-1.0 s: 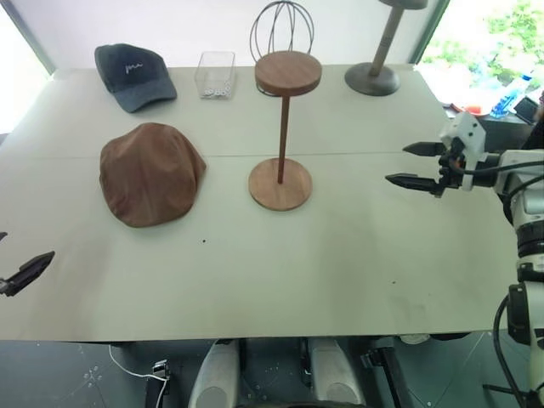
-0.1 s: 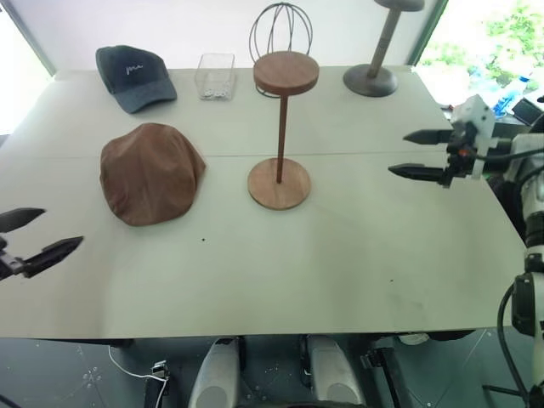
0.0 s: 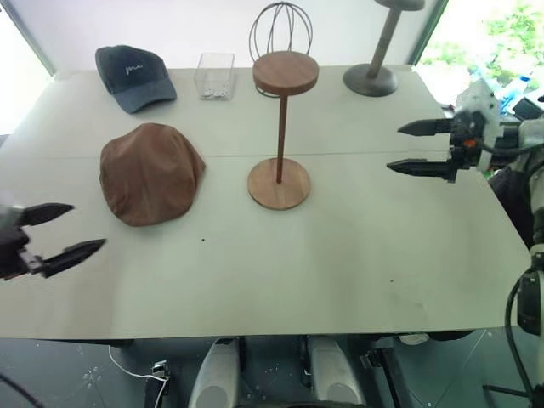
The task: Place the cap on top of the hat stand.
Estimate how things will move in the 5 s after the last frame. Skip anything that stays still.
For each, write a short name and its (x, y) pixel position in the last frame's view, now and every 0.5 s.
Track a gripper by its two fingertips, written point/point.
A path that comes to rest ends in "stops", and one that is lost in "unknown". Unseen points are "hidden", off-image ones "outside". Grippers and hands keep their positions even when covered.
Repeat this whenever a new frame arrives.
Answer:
brown flat cap: (152, 174) (153, 174) (154, 173) (157, 171) (159, 167) (162, 3) (268, 52) (280, 88) (278, 94) stops
left gripper: (75, 207)/(106, 240) (105, 200)/(125, 229) (134, 194)/(144, 218) (136, 178)/(150, 201) (139, 181)/(142, 186) (112, 10)/(116, 16) (210, 46)/(212, 52) (213, 47)/(233, 108) (175, 99)/(197, 151) (126, 115)/(140, 155) (130, 84)/(128, 119)
right gripper: (397, 131)/(386, 165) (387, 132)/(382, 179) (377, 132)/(379, 193) (375, 128)/(379, 193) (383, 114)/(384, 175) (423, 66)/(412, 127) (454, 38)/(436, 94) (453, 32)/(433, 88) (424, 55)/(408, 110) (373, 68)/(356, 126) (304, 75)/(283, 136)

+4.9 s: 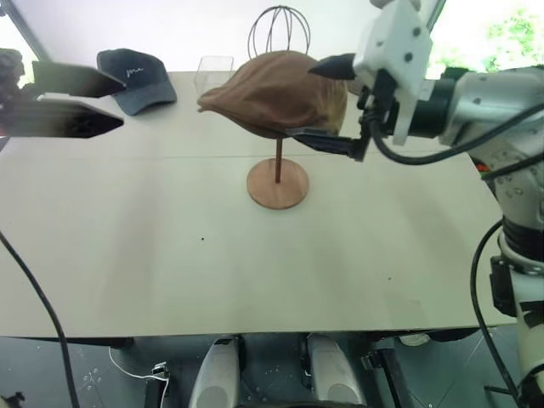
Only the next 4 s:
brown flat cap: (278, 94) (275, 94) (276, 89) (276, 60) (274, 37) (259, 94) (263, 115) (266, 119) (269, 123)
left gripper: (127, 86)/(124, 122) (145, 76)/(142, 107) (147, 75)/(144, 109) (142, 71)/(138, 106) (128, 66)/(128, 105) (127, 58)/(129, 94) (120, 51)/(123, 86) (133, 55)/(136, 87) (147, 59)/(150, 88)
right gripper: (308, 71)/(285, 131) (291, 92)/(277, 158) (265, 74)/(262, 122) (289, 41)/(287, 76) (313, 47)/(309, 65) (278, 110)/(282, 127) (277, 139)/(280, 155) (344, 130)/(343, 159) (411, 120)/(405, 164)

